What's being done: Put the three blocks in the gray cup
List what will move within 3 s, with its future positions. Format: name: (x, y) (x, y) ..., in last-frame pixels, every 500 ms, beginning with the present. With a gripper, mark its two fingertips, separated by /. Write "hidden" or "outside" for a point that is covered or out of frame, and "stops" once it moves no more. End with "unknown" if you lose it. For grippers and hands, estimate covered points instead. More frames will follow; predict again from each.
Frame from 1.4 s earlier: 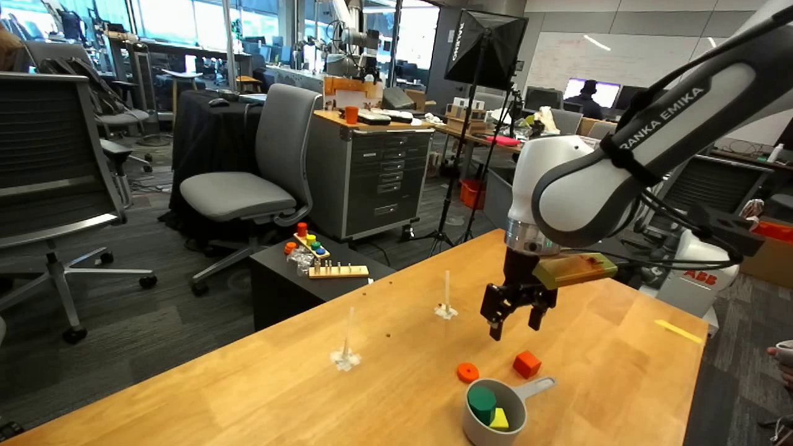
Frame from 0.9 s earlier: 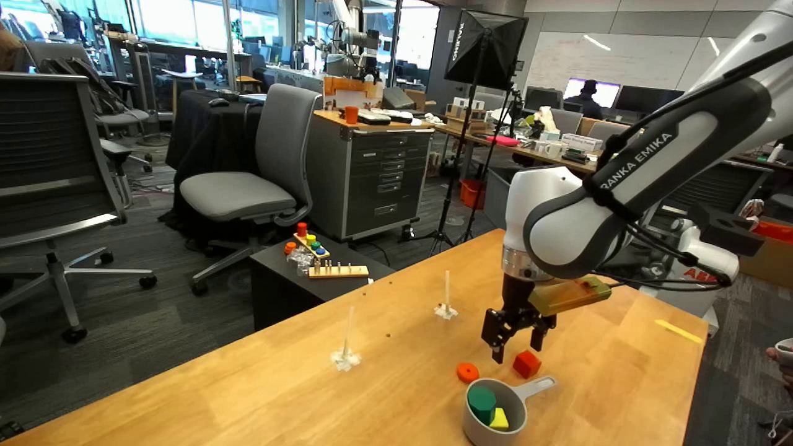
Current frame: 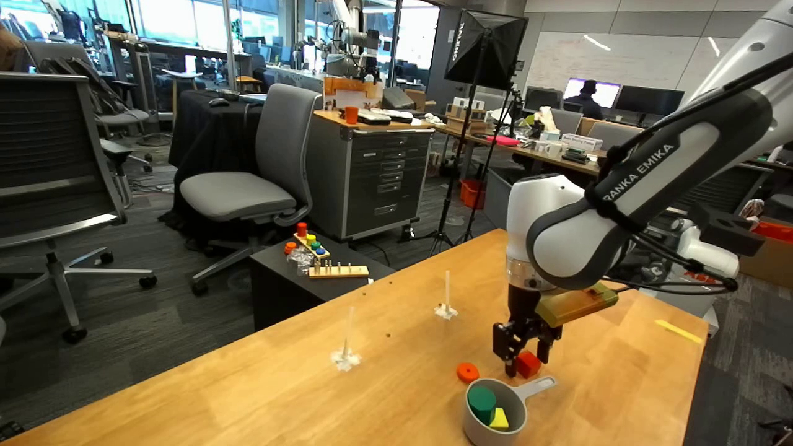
red cube block: (527, 364) (527, 362) (518, 351) (501, 352) (483, 354) (495, 367) (504, 398)
gripper: (542, 362)/(512, 375) (533, 363)/(519, 369) (522, 352)/(509, 358) (494, 349)/(480, 355) (486, 356)/(471, 362) (498, 368)/(482, 374) (513, 365)/(482, 378)

